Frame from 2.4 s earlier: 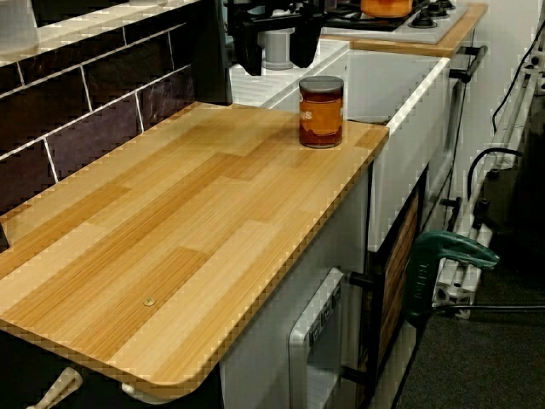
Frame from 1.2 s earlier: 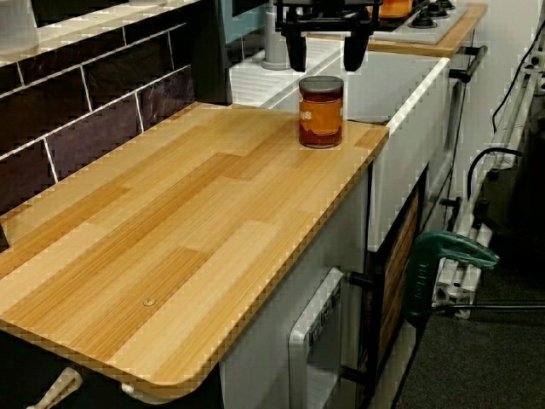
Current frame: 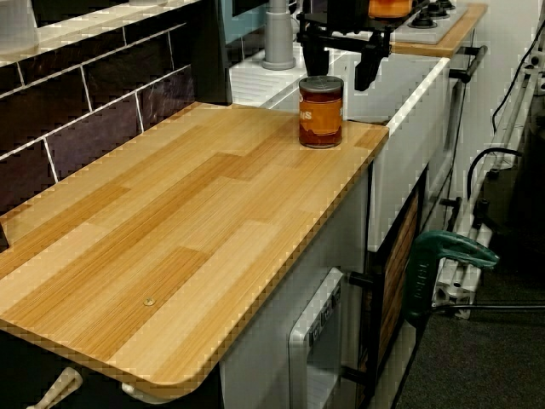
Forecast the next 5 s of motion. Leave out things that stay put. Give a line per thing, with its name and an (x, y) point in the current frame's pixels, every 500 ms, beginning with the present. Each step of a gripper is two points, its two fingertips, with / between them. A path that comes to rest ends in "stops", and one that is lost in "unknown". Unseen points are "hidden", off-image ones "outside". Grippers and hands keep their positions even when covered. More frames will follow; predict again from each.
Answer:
orange can of beans: (321, 112) (303, 117) (293, 121) (292, 121) (292, 120) (301, 113) (287, 113) (268, 116) (246, 122) (223, 128) (213, 133)
black robot gripper: (318, 79)/(361, 89) (291, 82)/(337, 90) (273, 84)/(321, 90) (272, 82)/(319, 88) (270, 81)/(317, 86) (288, 84)/(337, 91) (276, 88)/(326, 93) (258, 91)/(308, 93) (243, 88)/(293, 86) (229, 85)/(279, 79) (234, 84)/(285, 79)

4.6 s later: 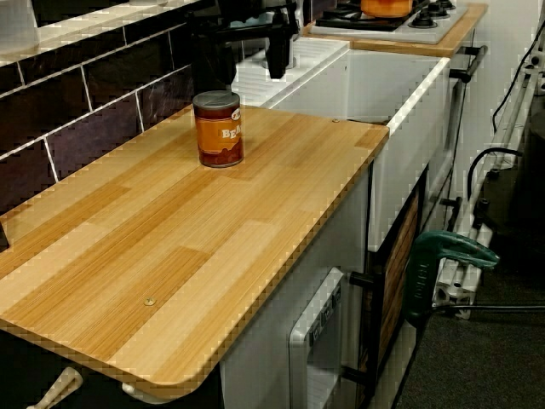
orange can of beans: (219, 129) (211, 134) (204, 139) (204, 139) (204, 139) (205, 140) (207, 143) (200, 160) (188, 186) (178, 207) (179, 209)
black robot gripper: (226, 84)/(276, 78) (236, 84)/(287, 80) (247, 84)/(299, 82) (233, 90)/(286, 92) (213, 95)/(267, 99) (195, 102)/(251, 105) (183, 112)/(241, 113) (170, 136)/(232, 134) (156, 169)/(223, 162) (143, 193)/(215, 182) (141, 184)/(211, 165)

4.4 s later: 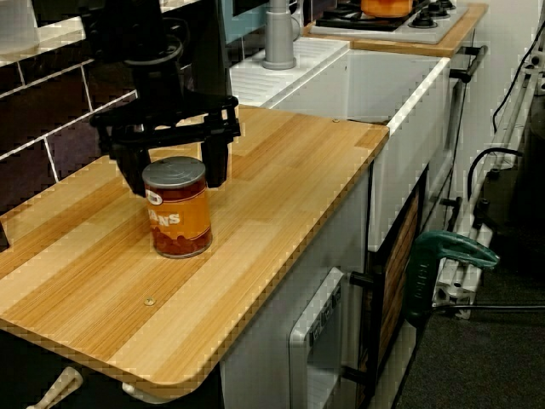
orange can of beans: (178, 207) (179, 209) (179, 210) (180, 212) (180, 212) (180, 212) (180, 212) (193, 203) (215, 187) (237, 171) (258, 156)
black robot gripper: (144, 195)/(215, 185) (142, 186)/(211, 168) (139, 176)/(207, 151) (137, 167)/(203, 135) (127, 199)/(188, 161) (116, 242)/(171, 198) (103, 279)/(155, 232) (115, 276)/(164, 230) (144, 251)/(189, 209) (174, 227)/(214, 187) (201, 203)/(237, 166)

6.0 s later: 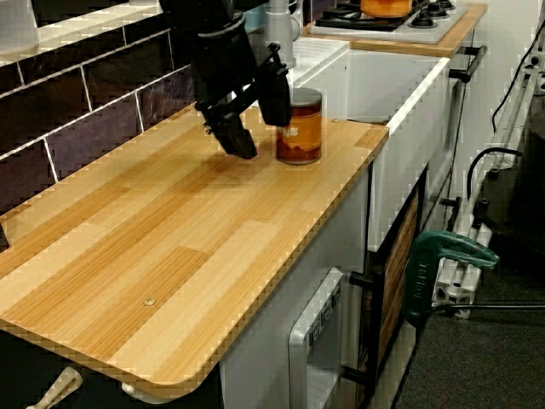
orange can of beans: (299, 126) (303, 124) (307, 122) (308, 121) (308, 121) (308, 121) (308, 125) (306, 136) (295, 142) (278, 150) (257, 161)
black robot gripper: (249, 156)/(279, 124) (254, 127)/(291, 98) (259, 98)/(303, 72) (270, 86)/(317, 66) (285, 86)/(333, 73) (299, 87)/(350, 81) (305, 96)/(358, 94) (297, 117)/(355, 115) (278, 130)/(335, 128) (258, 138)/(314, 138) (238, 144)/(296, 147)

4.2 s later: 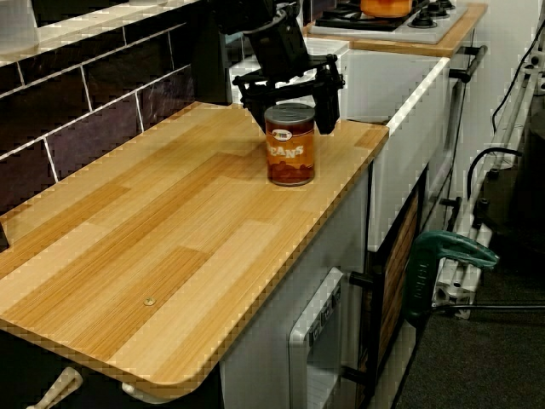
orange can of beans: (290, 144) (270, 155) (246, 167) (218, 183) (190, 198) (176, 208) (171, 215) (171, 215) (171, 215) (174, 212) (189, 201)
black robot gripper: (270, 134)/(325, 132) (250, 140)/(307, 142) (225, 150)/(285, 153) (195, 164)/(258, 167) (165, 178)/(231, 180) (150, 178)/(217, 174) (146, 168)/(212, 154) (126, 201)/(188, 173) (105, 235)/(165, 191) (93, 261)/(148, 207) (114, 258)/(163, 209)

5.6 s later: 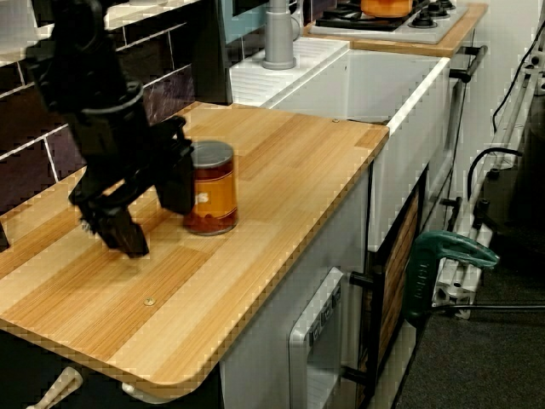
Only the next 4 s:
orange can of beans: (208, 187) (233, 169) (258, 151) (282, 135) (300, 129) (318, 122) (329, 118) stops
black robot gripper: (138, 254)/(180, 211) (170, 221)/(208, 182) (202, 188)/(236, 153) (231, 160)/(263, 129) (247, 149)/(281, 121) (264, 139)/(300, 113) (272, 116)/(312, 94) (275, 76)/(324, 61) (297, 57)/(349, 46)

